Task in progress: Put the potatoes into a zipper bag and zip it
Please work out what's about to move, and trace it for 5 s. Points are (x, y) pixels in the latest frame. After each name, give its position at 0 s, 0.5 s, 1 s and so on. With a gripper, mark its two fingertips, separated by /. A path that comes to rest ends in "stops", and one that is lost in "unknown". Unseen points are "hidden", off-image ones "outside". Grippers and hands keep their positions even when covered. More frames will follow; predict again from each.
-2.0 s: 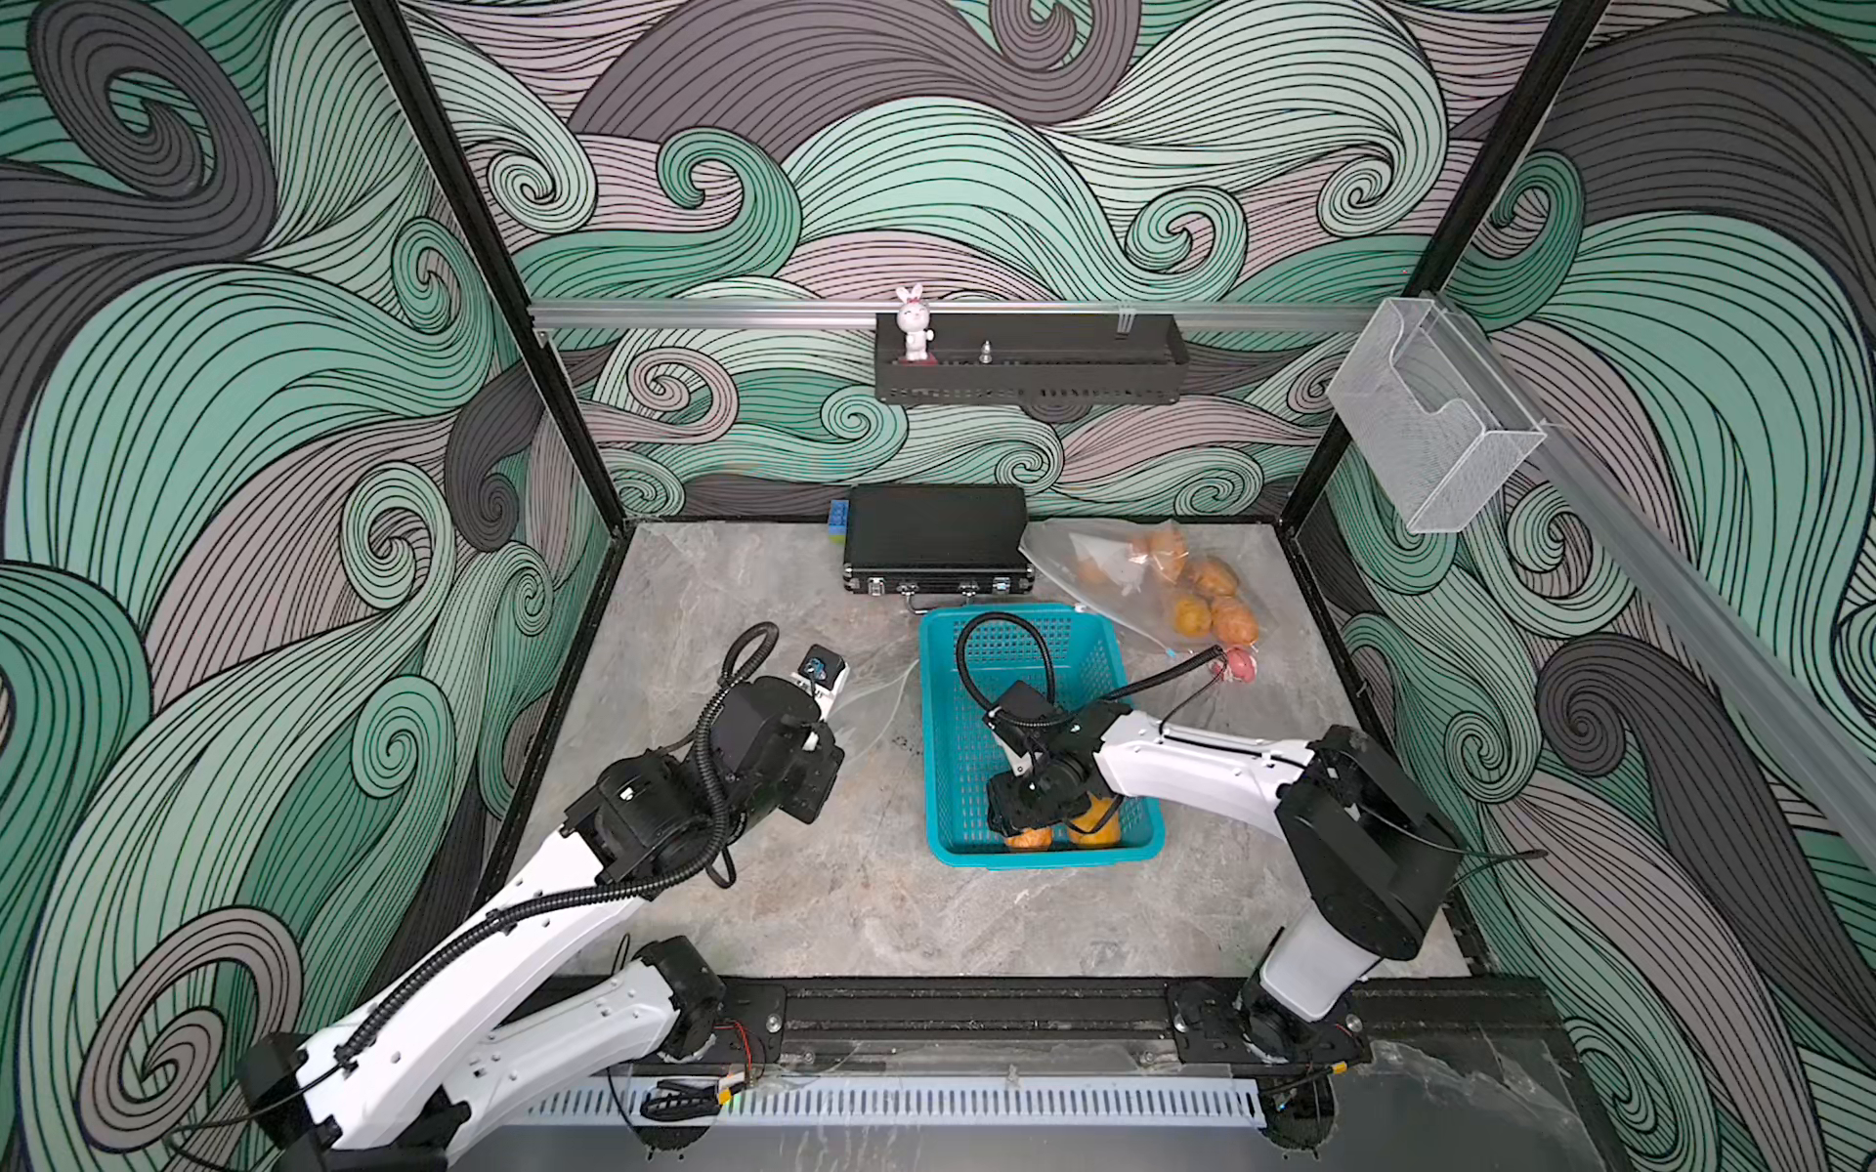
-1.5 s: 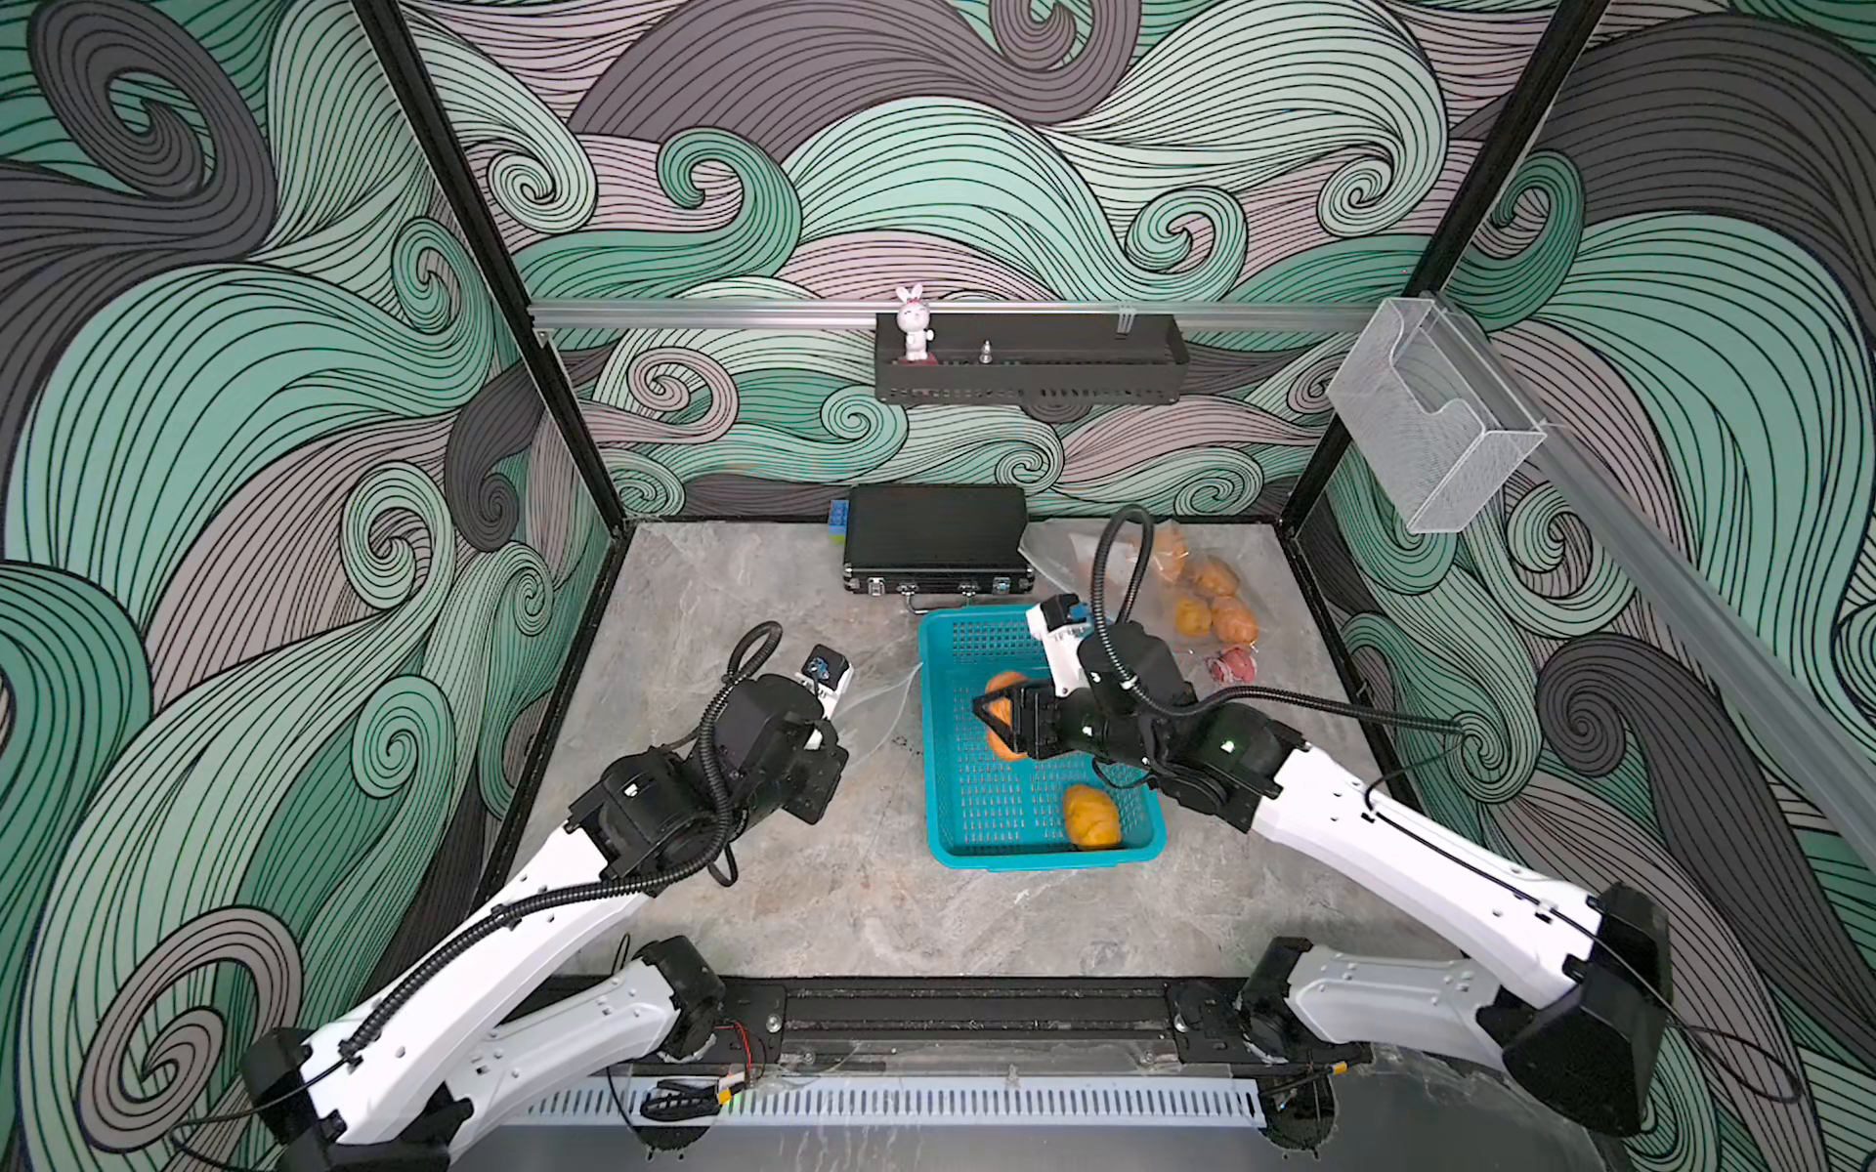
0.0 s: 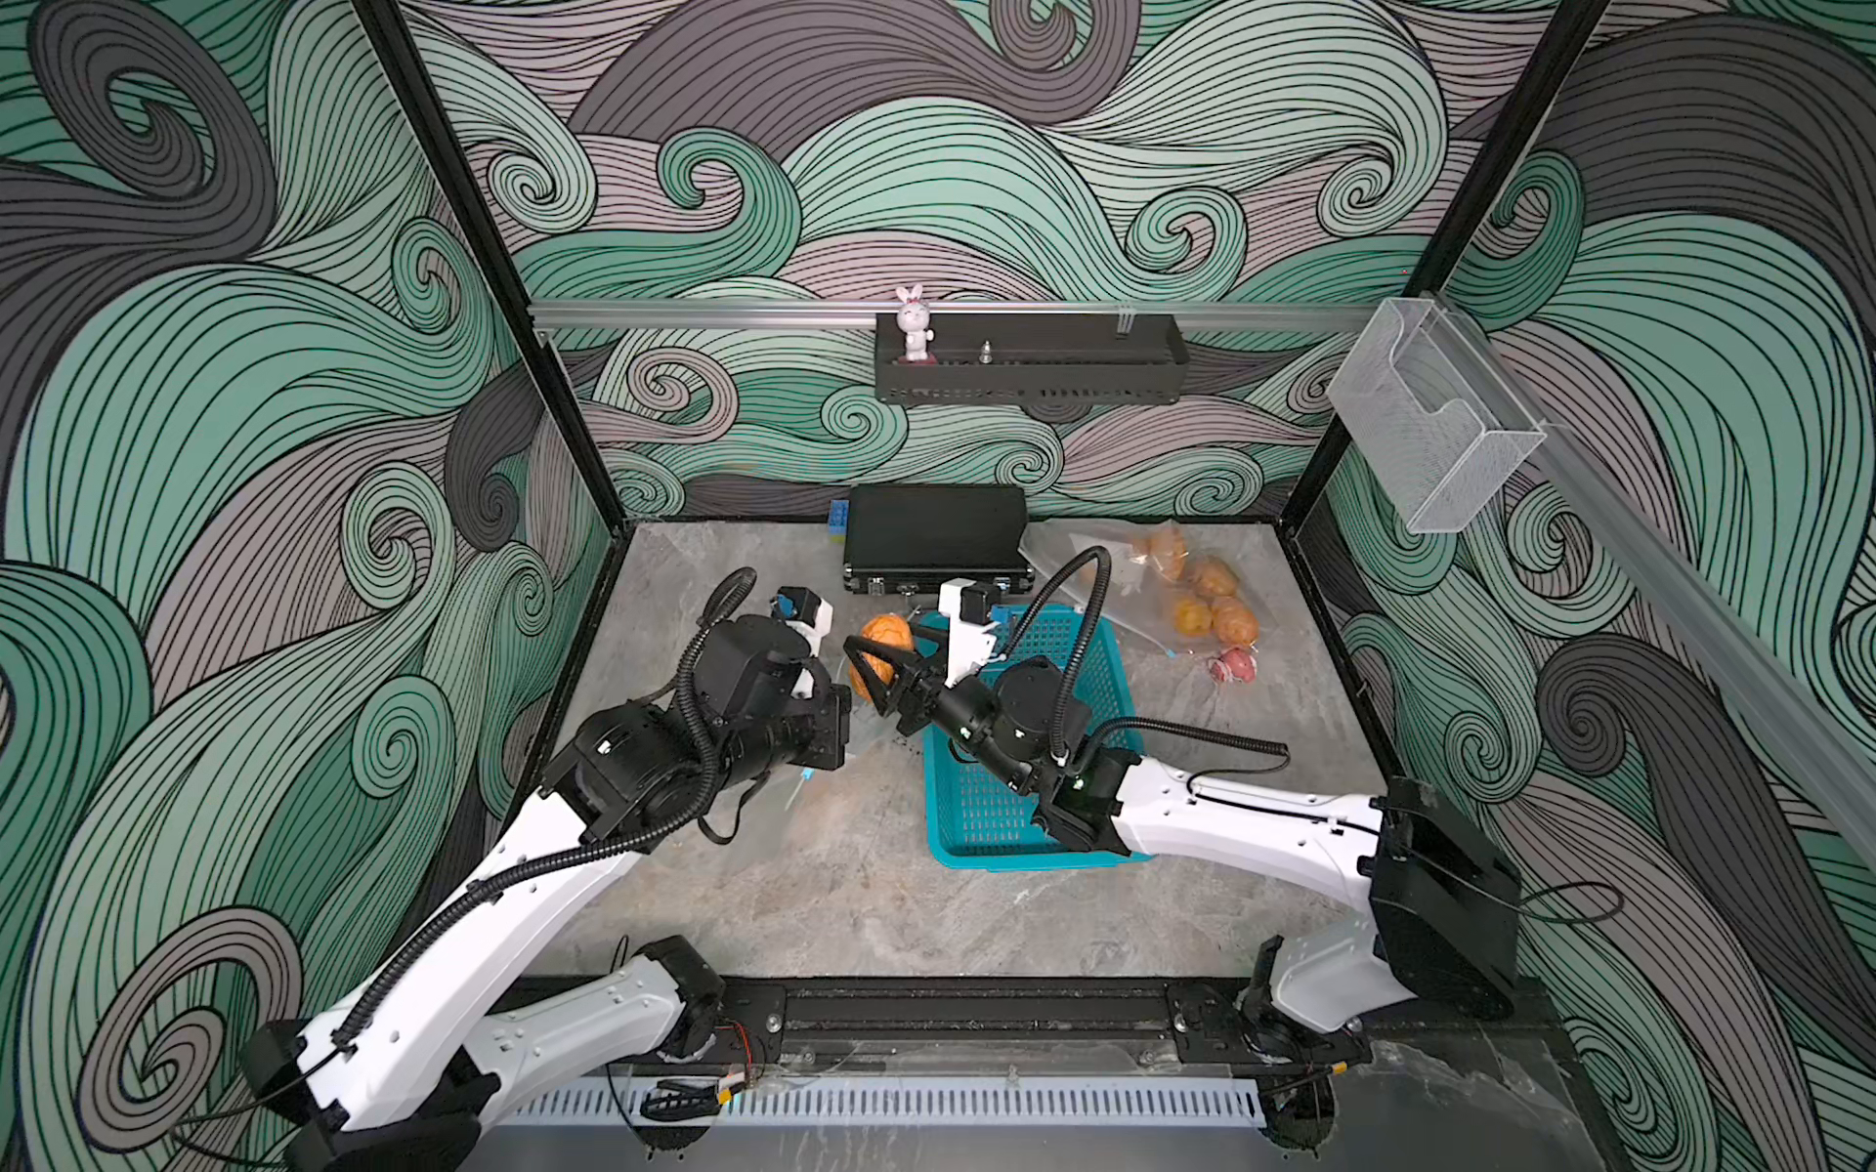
orange-brown potato: (882, 645) (838, 753) (821, 800) (821, 805) (821, 806) (821, 806) (826, 813) (841, 822) (857, 830) stops
yellow potato: hidden (1091, 817) (1091, 817) (1096, 825) (1092, 827) (1035, 723) (920, 645) (870, 654) (872, 669) (864, 643) (859, 642)
clear zipper bag: (844, 718) (844, 718) (842, 720) (840, 723) (838, 724) (838, 724) (838, 740) (845, 764) (853, 782) stops
robot's right gripper: (854, 640)/(887, 626) (847, 668)/(901, 634) (1000, 670)/(1056, 658) (1066, 816)/(1124, 797) (1058, 828)/(1102, 815) (1014, 702)/(1051, 693) (856, 648)/(882, 630) (832, 648)/(857, 622) (839, 687)/(865, 658) (833, 656)/(865, 629) (816, 654)/(850, 627)

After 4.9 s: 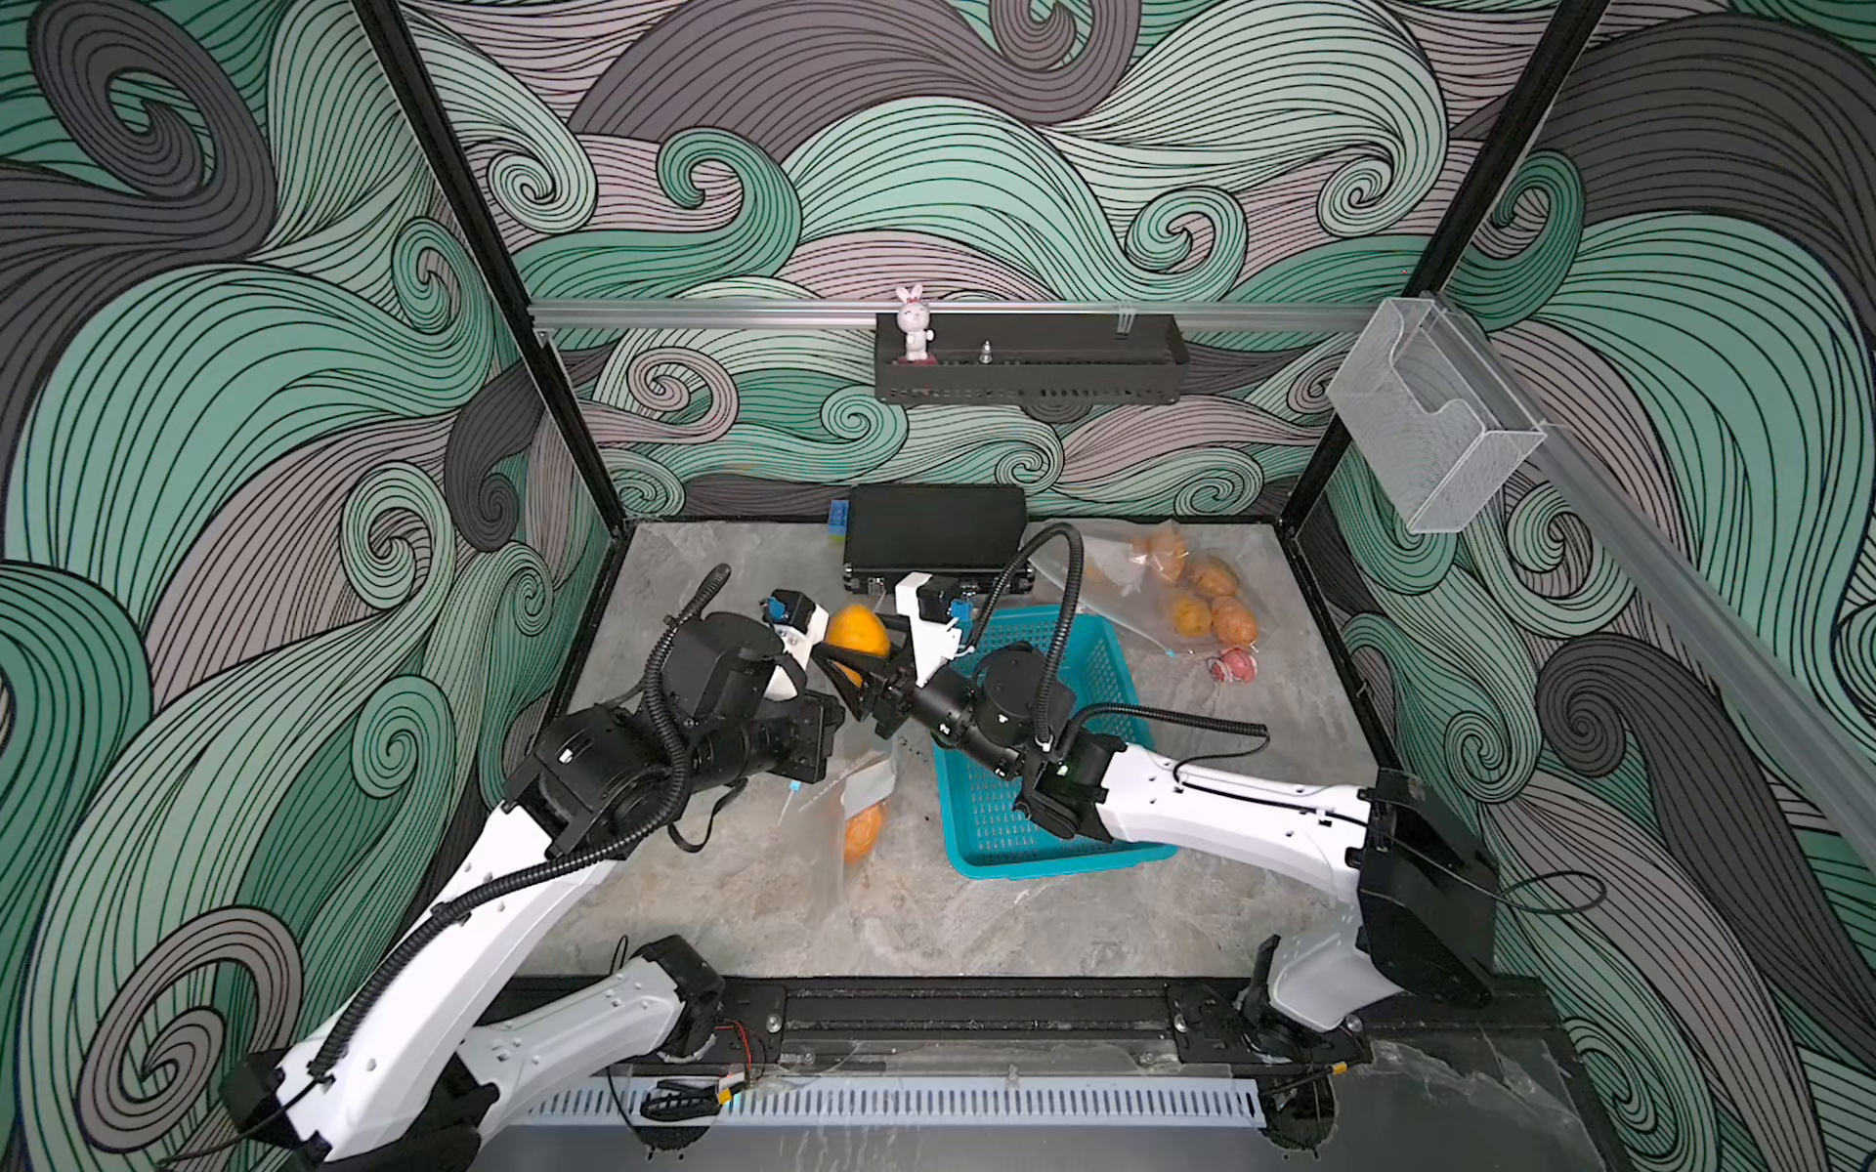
orange-brown potato: (862, 832) (859, 832) (853, 835) (858, 842) (863, 850) (866, 849) (853, 861) (851, 861) (850, 860) (846, 868) (842, 873)
yellow potato: (856, 639) (873, 653) (876, 680) (875, 677) (874, 675) (870, 679) (873, 715) (872, 717) (871, 712) (863, 721) (857, 741)
robot's right gripper: (818, 646)/(851, 620) (814, 657)/(859, 620) (830, 663)/(861, 637) (849, 617)/(882, 606) (835, 635)/(868, 627) (853, 614)/(890, 613) (866, 655)/(899, 662) (854, 647)/(895, 660) (879, 662)/(918, 675) (869, 694)/(894, 698) (852, 738)/(887, 723)

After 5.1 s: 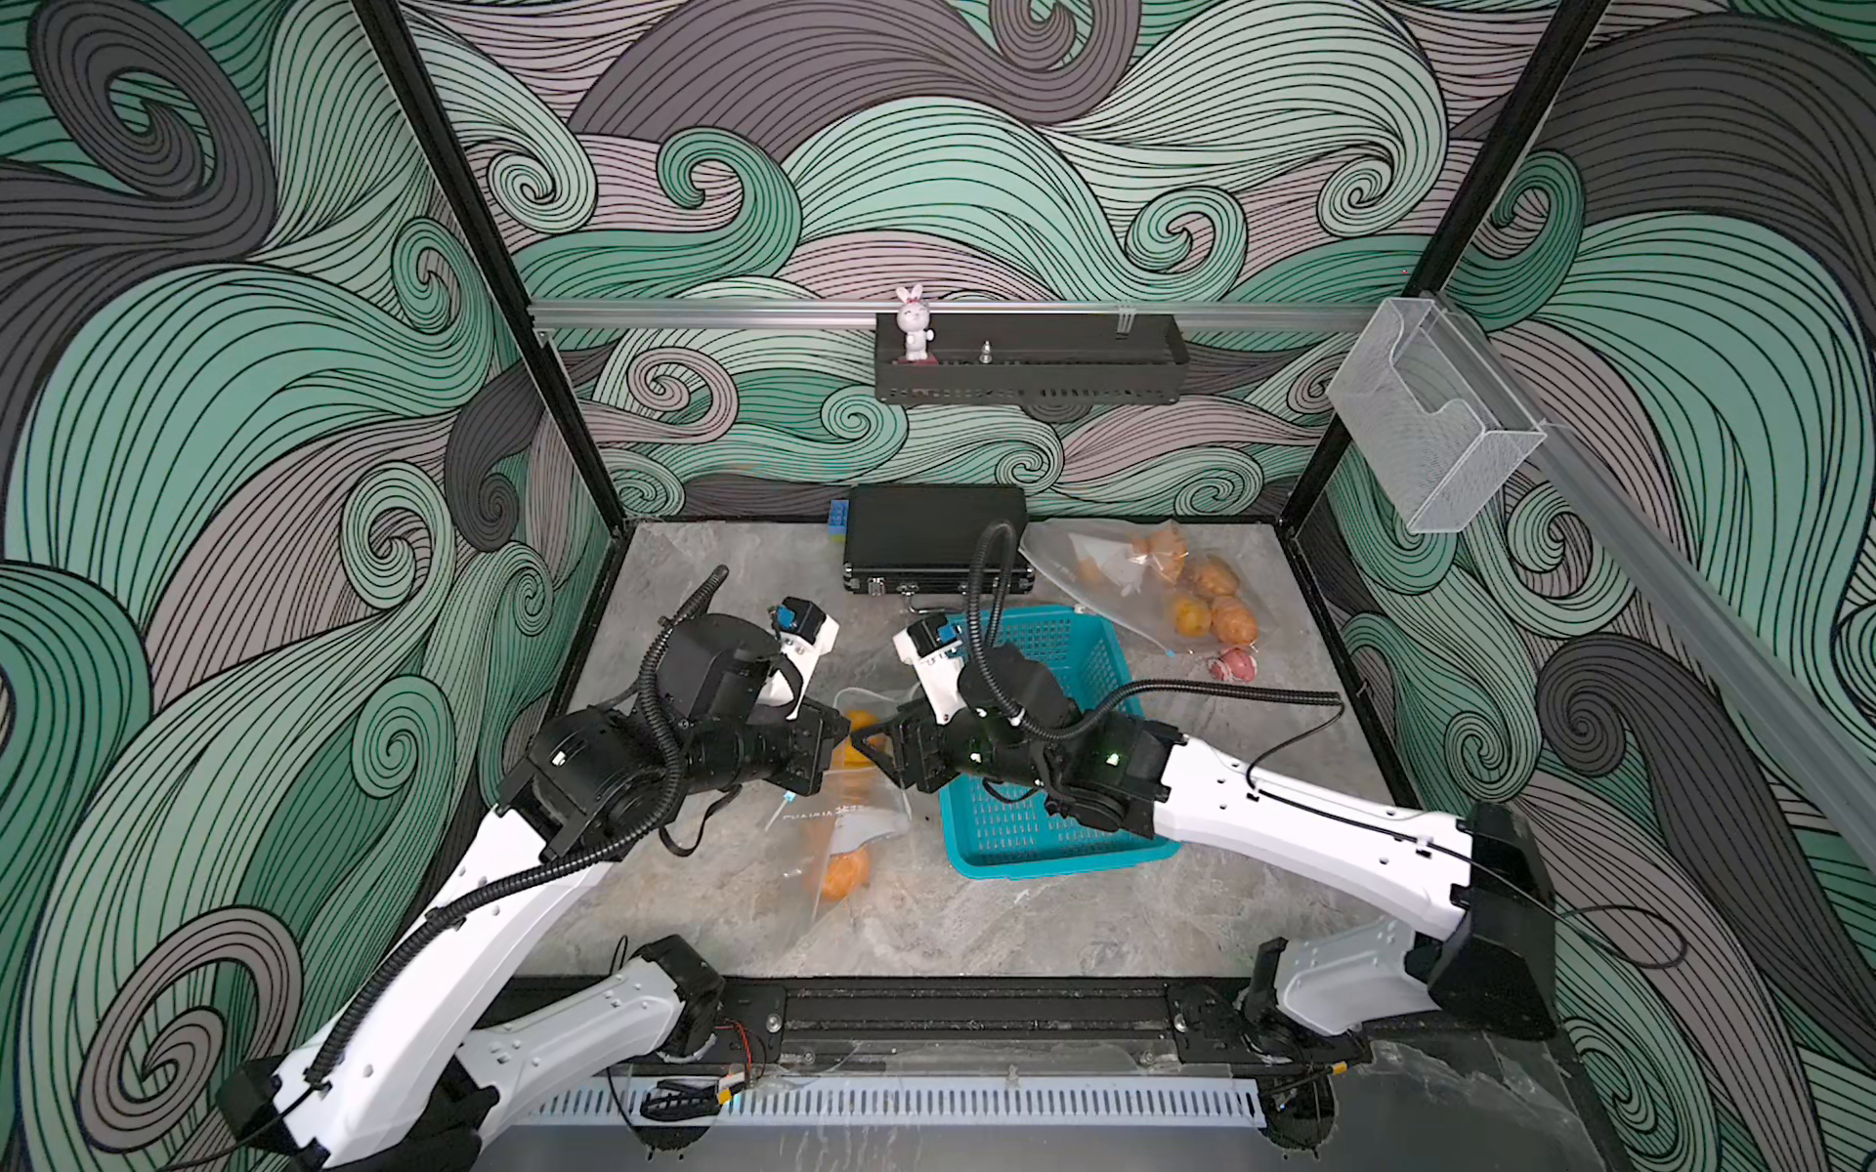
orange-brown potato: (841, 873) (832, 867) (828, 880) (844, 880) (868, 848) (876, 829) (873, 827) (869, 830) stops
yellow potato: (856, 744) (862, 809) (860, 825) (875, 827) (898, 790) (906, 768) (904, 768) (905, 774) (908, 786) stops
clear zipper bag: (844, 803) (862, 794) (858, 813) (874, 808) (891, 770) (894, 750) (898, 748) (898, 758) (895, 776) stops
robot's left gripper: (841, 728)/(844, 729) (849, 772)/(851, 774) (841, 797)/(843, 799) (837, 794)/(848, 804) (762, 766)/(825, 829) (790, 762)/(827, 796) (814, 762)/(817, 764) (821, 752)/(824, 754) (843, 765)/(846, 767) stops
robot's right gripper: (860, 732)/(900, 711) (974, 750)/(990, 681) (962, 763)/(958, 709) (946, 727)/(946, 725) (988, 649)/(988, 648) (986, 648)/(986, 646) (986, 651)/(987, 650) (1004, 686)/(1008, 593) (900, 739)/(885, 672) (866, 776)/(850, 728) (858, 781)/(847, 751)

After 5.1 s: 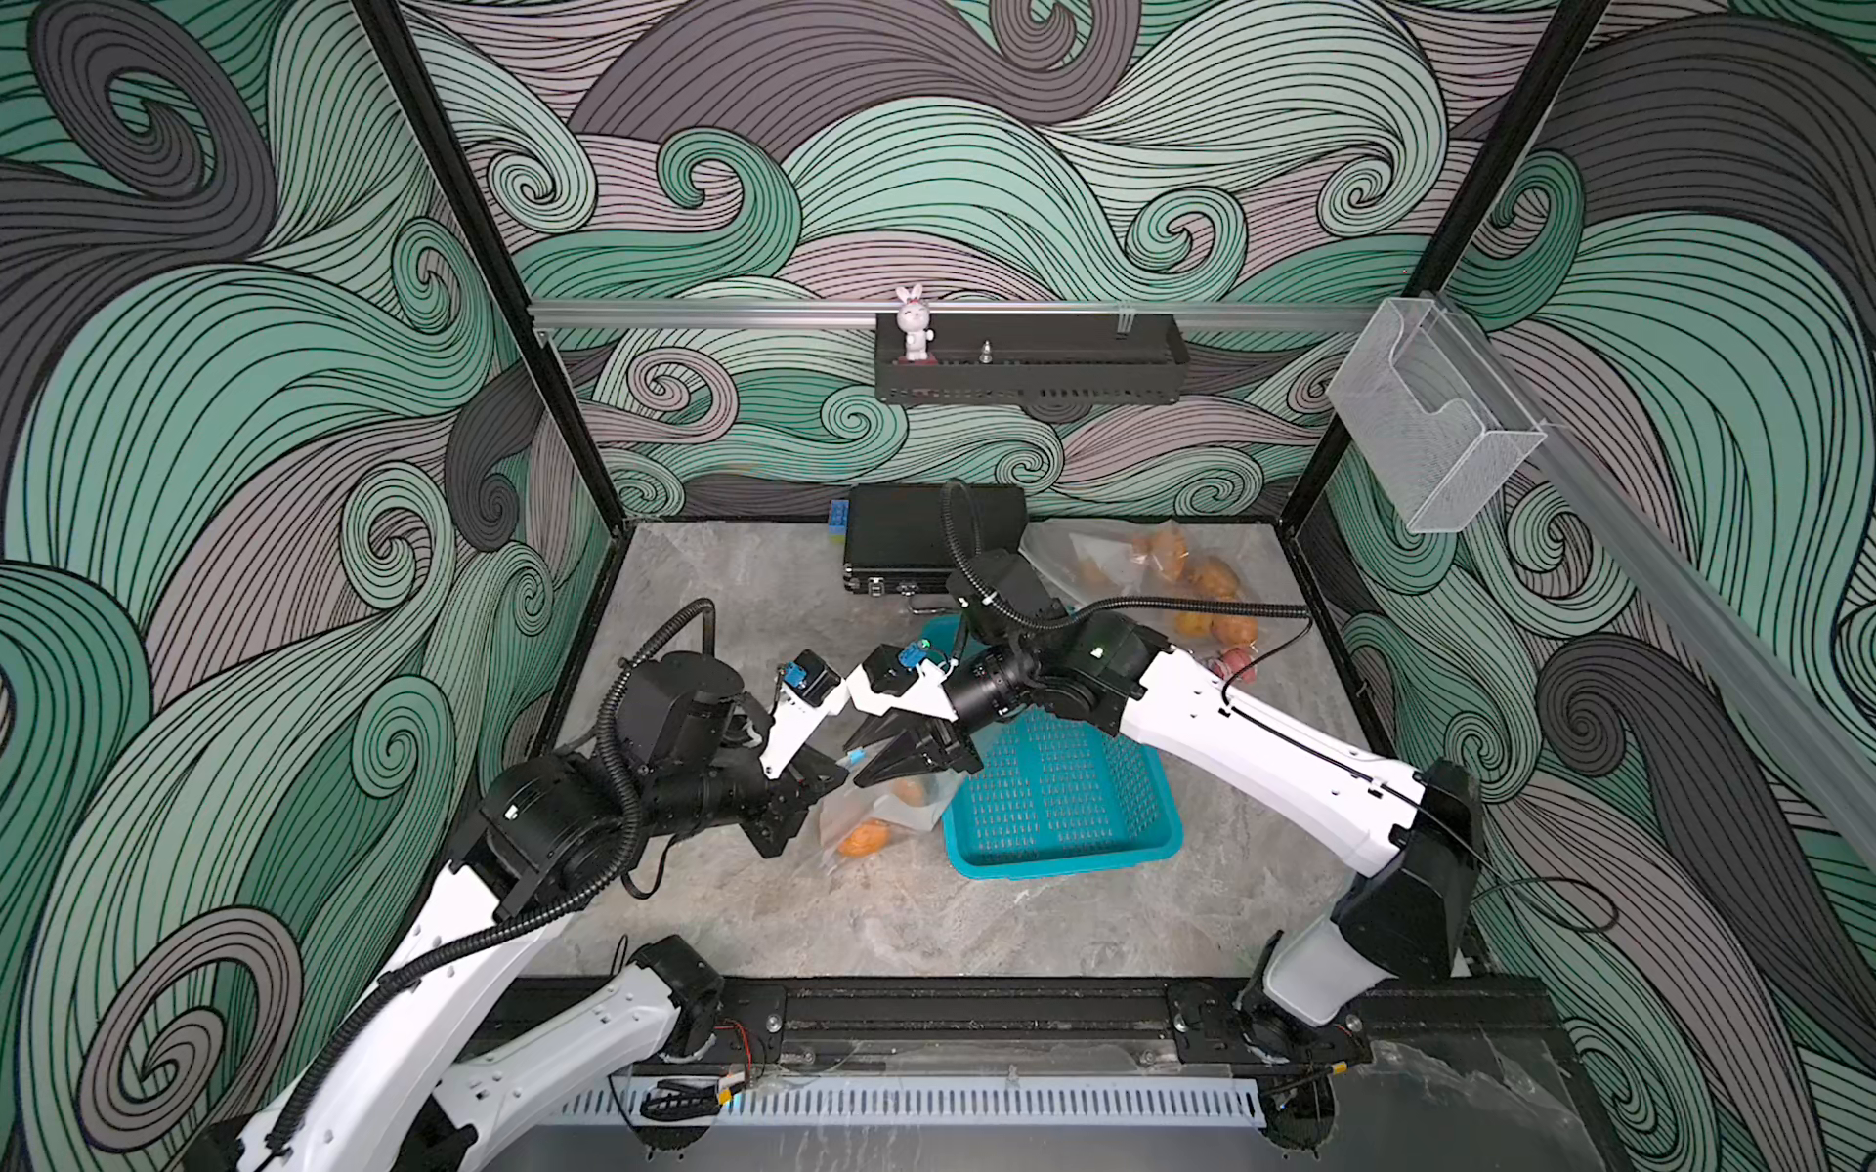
orange-brown potato: (862, 838) (862, 838) (864, 892) (866, 887) (868, 873) (873, 890) (873, 901) (861, 897) stops
yellow potato: (909, 794) (909, 794) (909, 853) (910, 856) (912, 847) (914, 852) (917, 862) stops
clear zipper bag: (894, 788) (894, 791) (901, 820) (913, 815) (923, 805) (918, 820) (915, 828) (908, 823) (906, 821) (912, 816) (898, 824)
robot's left gripper: (843, 774)/(845, 776) (840, 777)/(842, 780) (830, 773)/(832, 776) (773, 782)/(776, 785) (795, 744)/(850, 803) (839, 721)/(876, 767) (859, 766)/(869, 781) (843, 759)/(845, 762) stops
robot's right gripper: (856, 778)/(848, 754) (849, 765)/(848, 761) (861, 755)/(860, 752) (919, 712)/(918, 709) (917, 728)/(916, 726) (904, 753)/(903, 749) (897, 754)/(896, 750) (898, 751)/(892, 731) (888, 758)/(883, 737) (887, 753)/(886, 749) (897, 755)/(896, 752)

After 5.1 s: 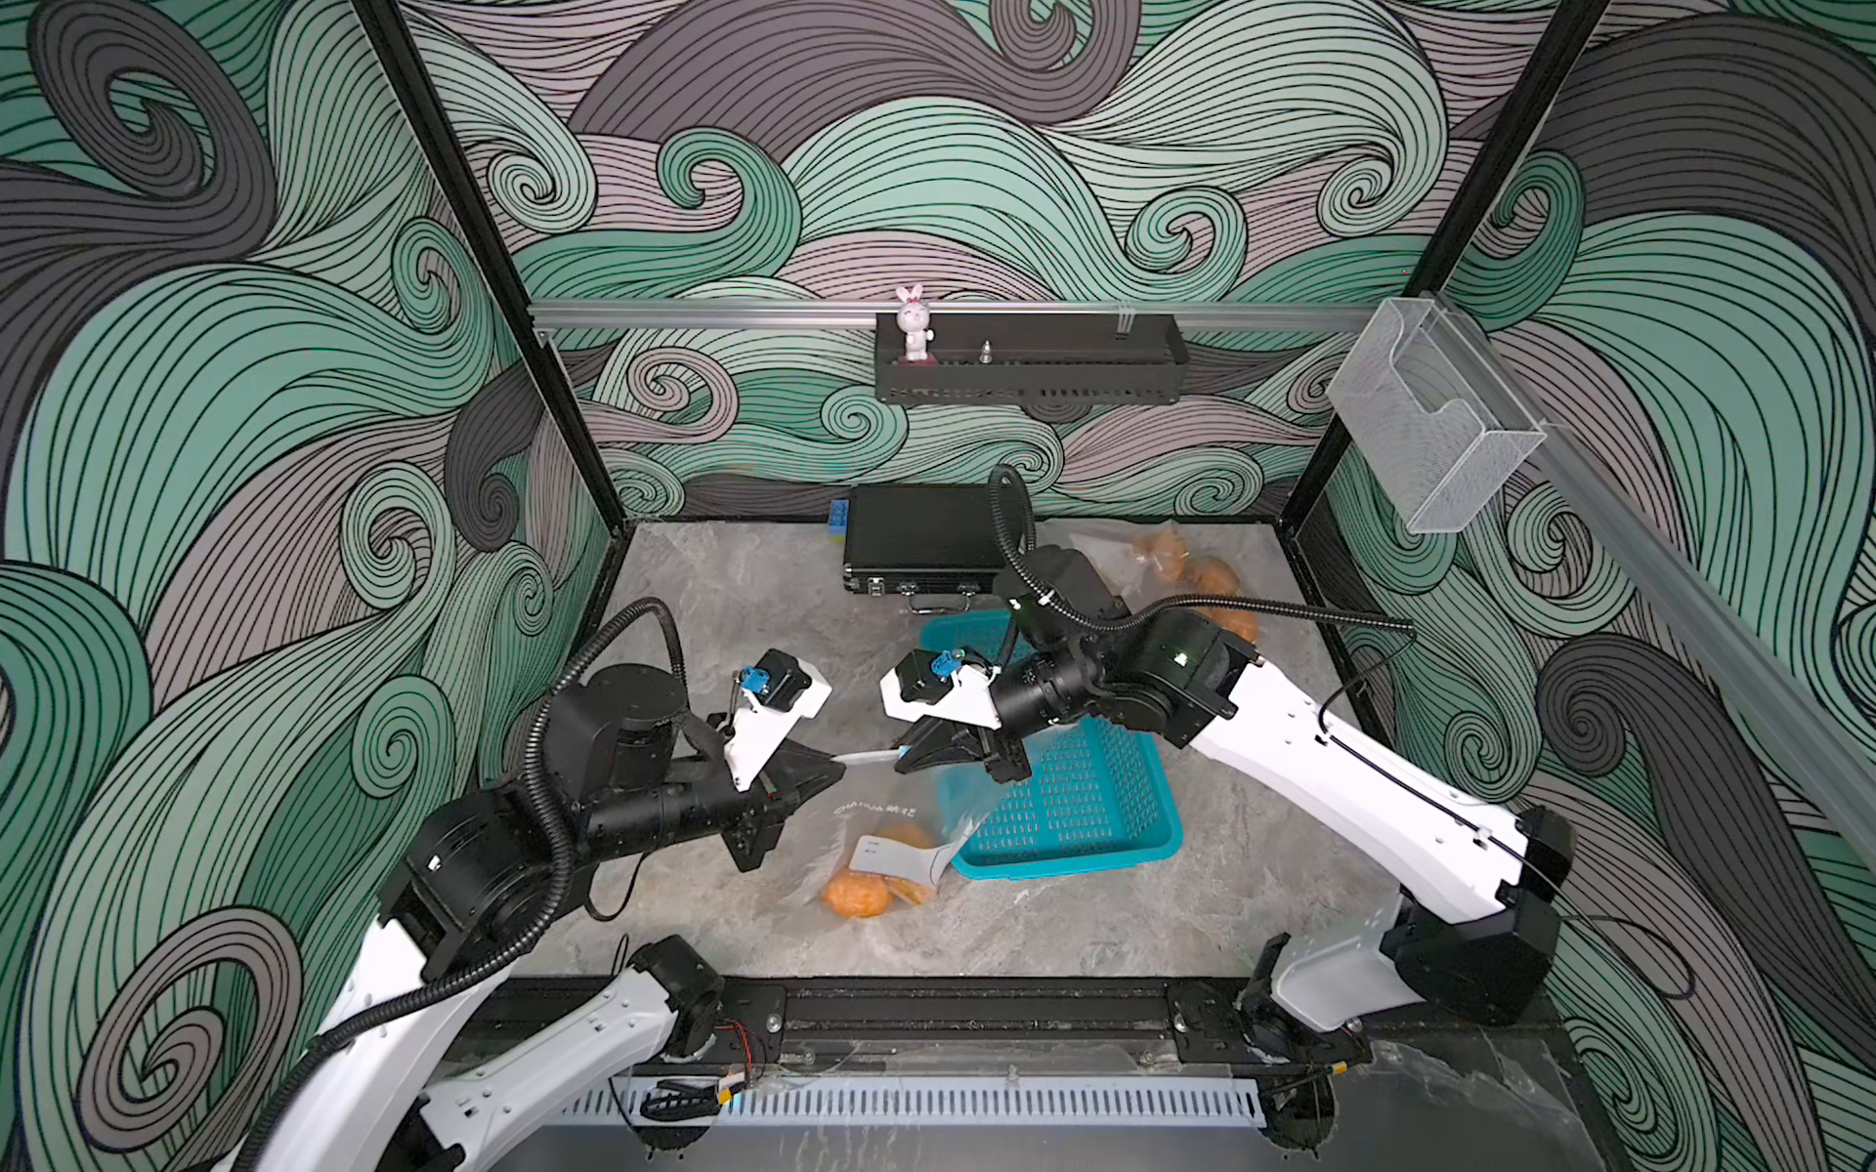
orange-brown potato: (856, 894) (832, 902) (862, 914) (859, 911) (823, 906) (787, 901) (761, 908) (764, 908) (838, 843) (958, 587) (1223, 618)
yellow potato: (906, 864) (885, 882) (912, 882) (912, 882) (881, 882) (850, 882) (828, 890) (832, 888) (898, 798) (1021, 569) (1260, 598)
clear zipper bag: (894, 826) (879, 835) (909, 835) (909, 835) (878, 832) (847, 830) (827, 835) (827, 835) (843, 746) (1006, 482) (1209, 540)
robot's left gripper: (836, 765)/(839, 768) (803, 773)/(805, 776) (769, 760)/(800, 802) (849, 742)/(888, 791) (867, 764)/(869, 767) (811, 753)/(814, 756) (760, 764)/(763, 766) (749, 762)/(752, 765) (664, 696)/(756, 752) (644, 706)/(741, 751) (695, 718)/(786, 743)
robot's right gripper: (899, 757)/(898, 753) (917, 757)/(917, 753) (942, 759)/(941, 756) (940, 765)/(939, 761) (936, 763)/(936, 759) (931, 752)/(931, 749) (949, 752)/(949, 748) (976, 745)/(976, 740) (942, 631)/(943, 627) (1172, 383)/(1177, 381) (1273, 434)/(1276, 434)

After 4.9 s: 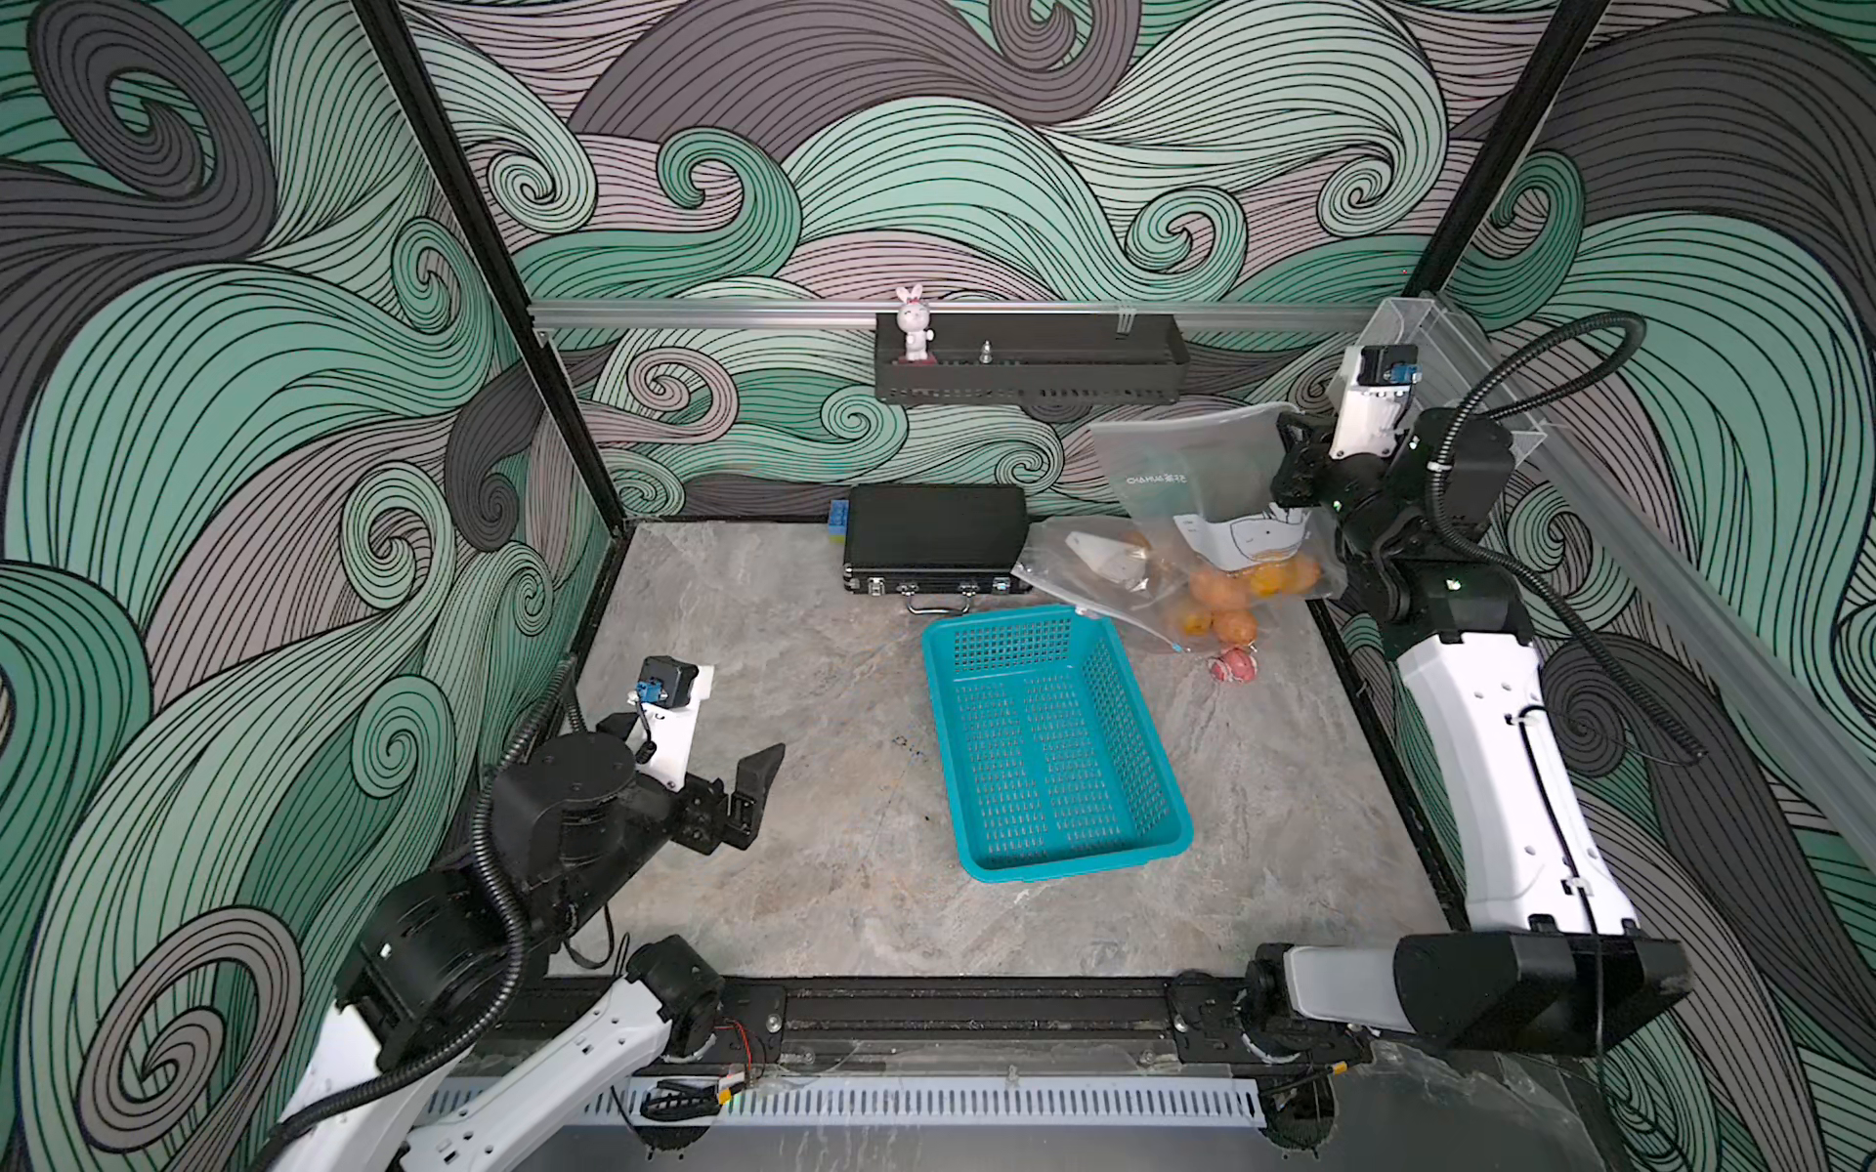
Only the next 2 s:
orange-brown potato: (1225, 589) (1216, 732) (1225, 738) hidden hidden
yellow potato: (1281, 571) (1178, 706) (1184, 709) (1171, 702) (1164, 697)
clear zipper bag: (1219, 513) (1167, 650) (1184, 650) (1166, 643) (1155, 639)
robot's left gripper: (689, 714)/(781, 747) (708, 731)/(795, 728) (645, 741)/(726, 718) (655, 714)/(727, 702) (686, 691)/(750, 686)
robot's right gripper: (1293, 418)/(1296, 418) (1120, 610)/(1159, 613) (1210, 635)/(1283, 660) (1215, 701)/(1292, 722) (1179, 657)/(1251, 666)

